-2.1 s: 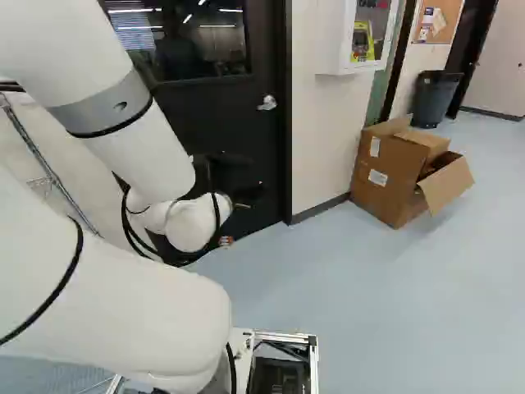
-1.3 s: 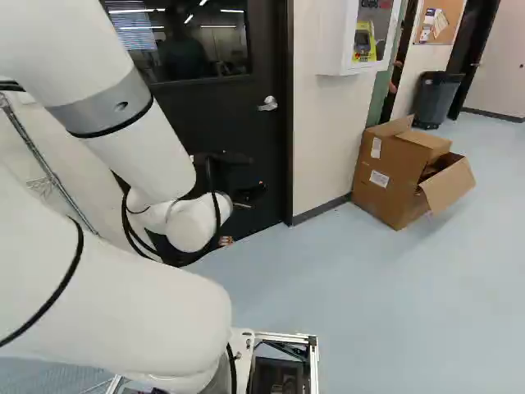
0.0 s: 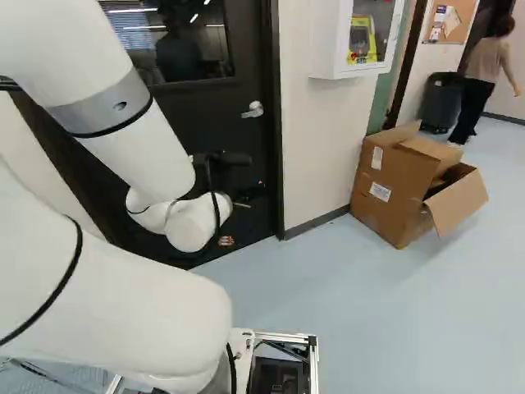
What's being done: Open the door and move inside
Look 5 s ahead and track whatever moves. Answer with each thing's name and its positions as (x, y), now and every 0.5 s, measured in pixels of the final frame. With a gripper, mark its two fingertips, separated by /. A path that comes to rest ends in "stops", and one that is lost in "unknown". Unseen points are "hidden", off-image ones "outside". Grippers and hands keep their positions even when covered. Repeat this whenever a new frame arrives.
black robot gripper: (260, 184)/(264, 190) (260, 184)/(264, 190) (260, 184)/(264, 190) (260, 184)/(264, 190) (260, 183)/(265, 189) (262, 177)/(266, 183) (263, 165)/(268, 171) (264, 153)/(269, 158) (264, 139)/(269, 145) (261, 126)/(266, 131) (259, 121)/(263, 125)

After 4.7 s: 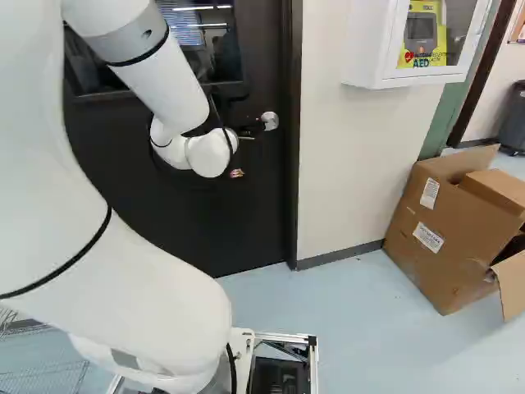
black robot gripper: (259, 121)/(264, 126) (258, 120)/(263, 125) (257, 120)/(262, 125) (256, 122)/(261, 127) (256, 130)/(261, 135) (256, 141)/(261, 145) (257, 145)/(262, 150) (258, 150)/(262, 155) (258, 144)/(262, 149) (258, 138)/(262, 143) (260, 128)/(265, 133)

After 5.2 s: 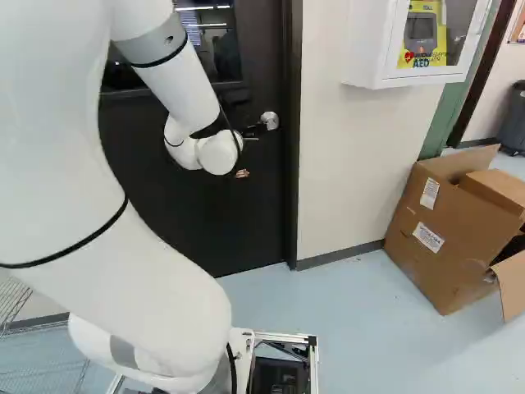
black robot gripper: (262, 122)/(267, 127) (262, 115)/(267, 120) (264, 116)/(269, 121) (264, 124)/(269, 129) (264, 133)/(268, 138) (263, 137)/(268, 142) (263, 140)/(268, 145) (262, 138)/(267, 143) (262, 134)/(267, 138) stops

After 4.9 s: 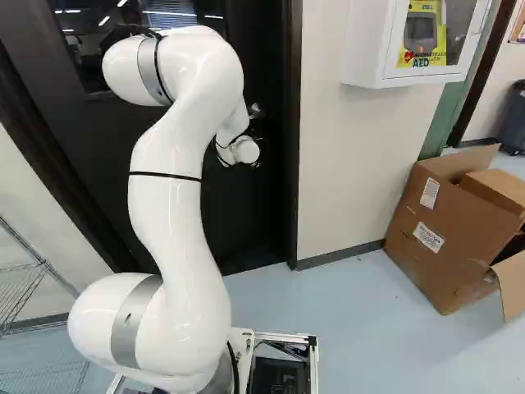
black robot gripper: (262, 130)/(267, 135) (262, 130)/(267, 135) (262, 132)/(267, 136) (263, 136)/(267, 140) (264, 140)/(268, 144) (264, 145)/(269, 150) (265, 152)/(269, 157) (265, 159)/(270, 164) (267, 166)/(272, 171) stops

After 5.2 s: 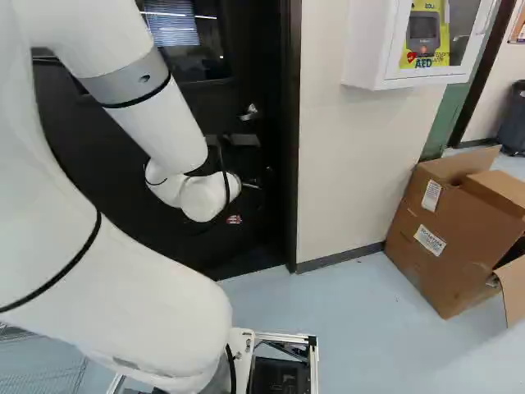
dark door with window and silver handle: (158, 121) (153, 125) (139, 129) (138, 134) (150, 137) (156, 139) (156, 139) (156, 139) (154, 138) (150, 137) (146, 136)
black robot gripper: (268, 169)/(273, 174) (268, 169)/(273, 174) (268, 169)/(273, 174) (268, 169)/(273, 174) (268, 169)/(273, 174) (267, 169)/(272, 174) (262, 167)/(267, 172) (257, 166)/(262, 171) (250, 163)/(255, 168) (241, 162)/(246, 166) (233, 160)/(238, 165)

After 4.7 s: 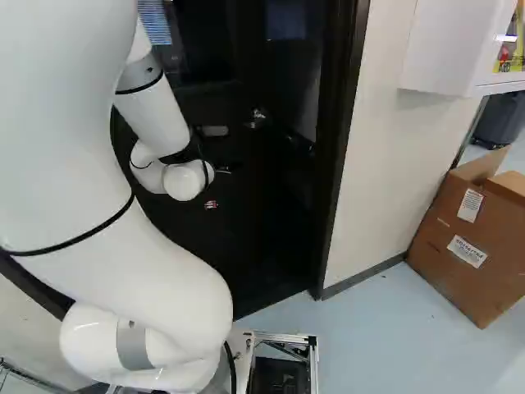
dark door with window and silver handle: (148, 136) (144, 135) (140, 134) (135, 133) (129, 132) (124, 132) (119, 132) (114, 132) (109, 132) (103, 132) (97, 133)
black robot gripper: (237, 161)/(242, 166) (230, 160)/(235, 165) (222, 159)/(227, 164) (214, 158)/(219, 163) (206, 157)/(211, 162) (198, 157)/(203, 162) (190, 157)/(195, 162) (183, 157)/(188, 162) (177, 156)/(182, 161) (170, 154)/(175, 159) (163, 153)/(168, 157)

